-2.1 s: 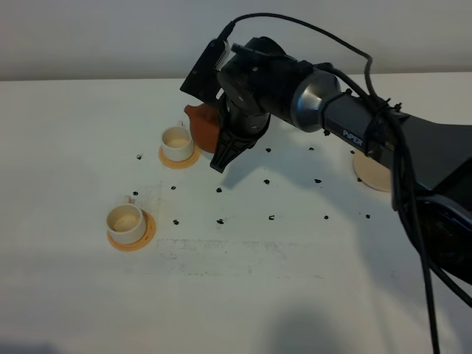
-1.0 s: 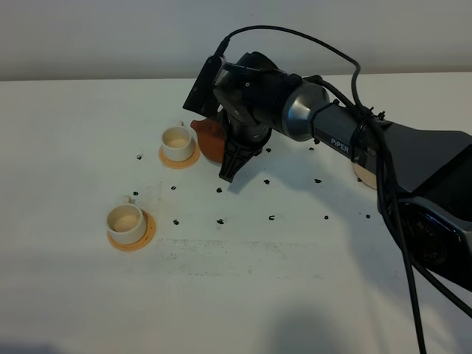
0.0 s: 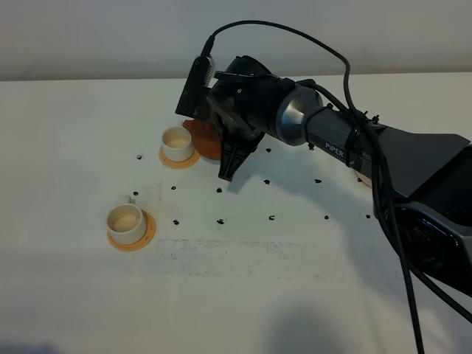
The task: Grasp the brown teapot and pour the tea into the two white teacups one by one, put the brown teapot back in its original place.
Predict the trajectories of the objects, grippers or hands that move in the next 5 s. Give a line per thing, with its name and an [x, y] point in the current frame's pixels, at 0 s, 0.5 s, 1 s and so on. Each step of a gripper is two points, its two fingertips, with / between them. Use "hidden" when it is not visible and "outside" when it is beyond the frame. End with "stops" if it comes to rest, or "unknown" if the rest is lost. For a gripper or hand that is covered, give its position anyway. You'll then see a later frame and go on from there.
brown teapot: [211, 136] [209, 133] [212, 130] [212, 127] [212, 126] [213, 125] [212, 126] [214, 129] [214, 127] [212, 123] [212, 120]
black robot gripper: [235, 140]/[238, 133] [234, 136]/[236, 128] [237, 132]/[239, 125] [237, 129]/[239, 121] [237, 126]/[238, 119] [238, 125]/[239, 117] [237, 125]/[237, 117] [239, 127]/[238, 119] [239, 124]/[238, 116] [237, 120]/[237, 113] [237, 116]/[236, 109]

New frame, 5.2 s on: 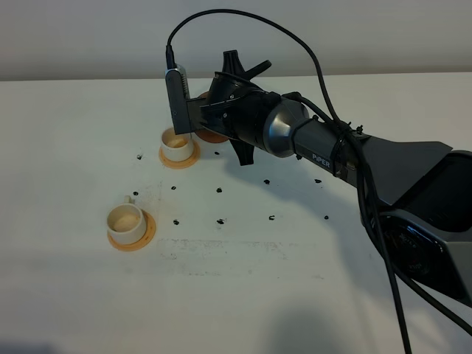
brown teapot: [212, 119] [211, 117] [209, 115] [207, 110] [207, 105] [208, 104] [208, 104] [208, 104] [208, 104] [208, 104] [204, 108]
black robot gripper: [237, 114]/[235, 107] [237, 113]/[235, 105] [234, 109]/[232, 102] [231, 103]/[229, 95] [232, 98]/[229, 91] [232, 96]/[229, 88] [232, 95]/[229, 88] [232, 95]/[229, 88] [232, 95]/[229, 88] [232, 95]/[229, 88] [228, 99]/[226, 92]

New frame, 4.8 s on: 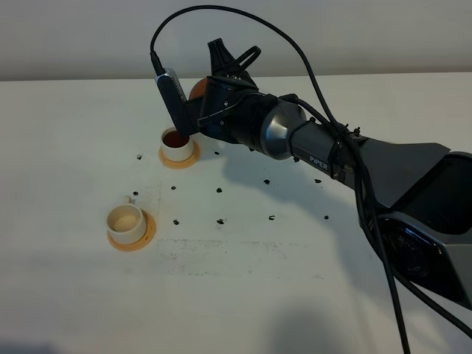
brown teapot: [208, 104] [203, 110] [208, 112] [214, 118] [229, 126] [227, 121] [225, 115] [223, 110] [220, 104] [213, 120] [203, 156]
black robot gripper: [232, 95]/[229, 88] [228, 103]/[226, 96] [235, 112]/[235, 105] [239, 126]/[242, 118] [253, 136]/[257, 129] [252, 131]/[256, 124] [251, 126]/[255, 119] [249, 121]/[254, 114] [248, 118]/[253, 110] [242, 134]/[247, 126] [233, 169]/[238, 160]

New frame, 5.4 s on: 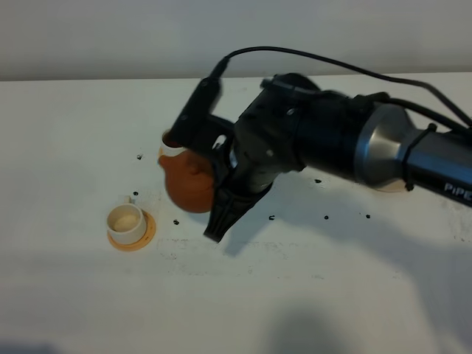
brown teapot: [195, 181] [184, 189] [183, 187] [171, 186] [161, 187] [160, 189] [160, 185] [161, 182] [160, 181] stops
black robot gripper: [226, 194]/[232, 185] [218, 199]/[222, 191] [218, 193]/[221, 184] [205, 188]/[207, 179] [194, 186]/[195, 177] [191, 185]/[191, 176] [190, 179]/[188, 170] [190, 174]/[187, 165] [188, 171]/[185, 162] [186, 168]/[183, 160] [184, 165]/[180, 158]

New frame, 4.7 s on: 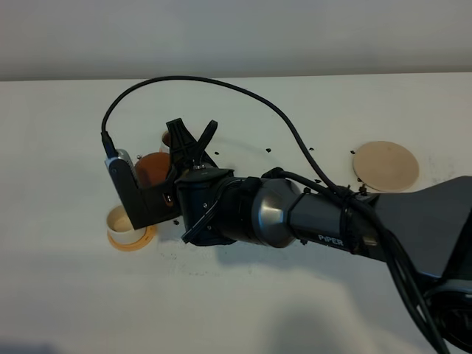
brown teapot: [159, 179] [158, 179] [158, 178] [160, 175] [156, 173] [153, 170] [152, 168] [149, 169] [146, 170] stops
black robot gripper: [185, 167]/[181, 159] [184, 165]/[179, 157] [183, 162]/[178, 155] [185, 159]/[180, 151] [181, 157]/[175, 149] [177, 153]/[172, 146] [175, 152]/[170, 145] [173, 153]/[167, 146] [170, 153]/[164, 147] stops

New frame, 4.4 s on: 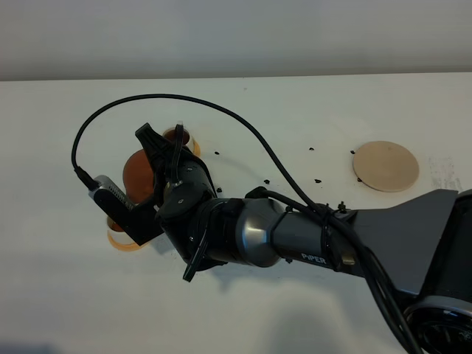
brown teapot: [147, 173] [146, 173] [145, 174] [143, 173] [141, 172] [140, 171] [136, 170] [134, 170] [133, 170] [133, 169] [138, 172]
black robot gripper: [170, 156]/[164, 149] [169, 156]/[163, 149] [167, 156]/[161, 150] [165, 154]/[159, 149] [163, 153]/[156, 147] [161, 151]/[154, 146] [158, 150]/[151, 145] [156, 149]/[149, 144] [154, 149]/[148, 144] [155, 148]/[148, 143] [160, 153]/[154, 148]

